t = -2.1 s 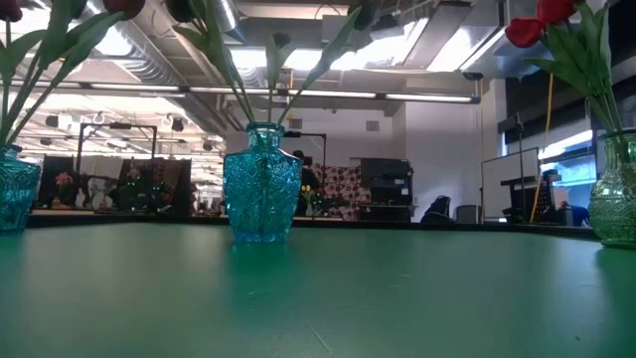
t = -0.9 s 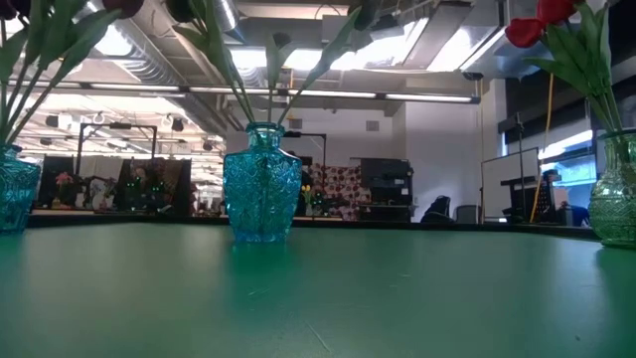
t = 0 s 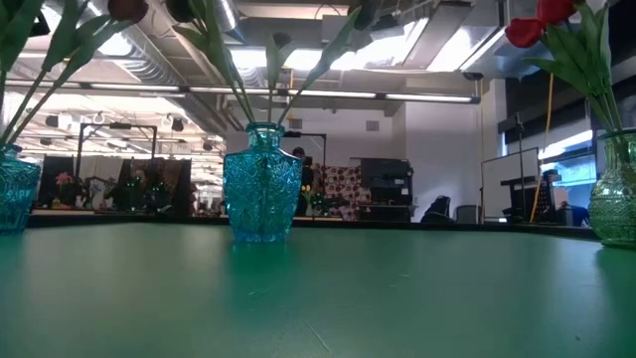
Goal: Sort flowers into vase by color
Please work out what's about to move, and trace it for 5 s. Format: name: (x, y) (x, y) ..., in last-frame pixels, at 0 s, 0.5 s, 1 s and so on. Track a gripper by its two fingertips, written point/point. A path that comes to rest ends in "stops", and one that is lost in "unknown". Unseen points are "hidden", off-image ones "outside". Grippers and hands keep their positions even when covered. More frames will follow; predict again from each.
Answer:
robot's left gripper: (11, 2)/outside outside outside outside outside outside outside outside outside outside outside

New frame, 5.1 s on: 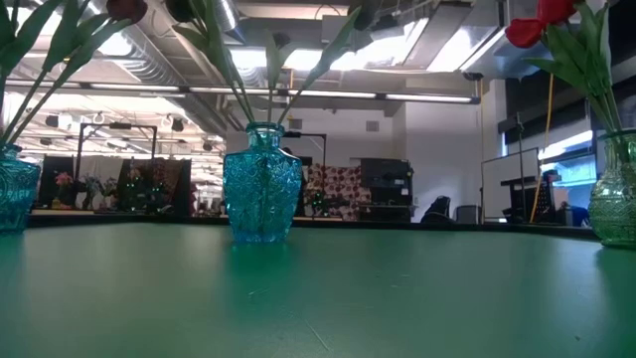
blue patterned glass vase: (4, 190) (4, 190) (4, 190) (4, 190) (7, 190) (14, 190) (29, 190) stops
dark red tulip: (67, 72) (67, 72) (67, 72) (67, 72) (69, 70) (77, 67) (88, 64) stops
robot's left gripper: outside outside outside outside outside (124, 29)/(129, 15) (128, 18)/(131, 2) (112, 18)/(120, 7) (111, 50)/(123, 45) (114, 67)/(126, 60) (113, 85)/(125, 76)

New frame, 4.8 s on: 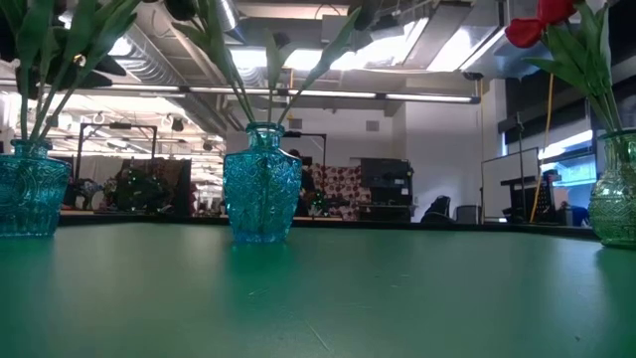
robot's left gripper: (114, 82)/(126, 73) (118, 115)/(130, 105) (126, 119)/(138, 112) (138, 123)/(147, 116) stops

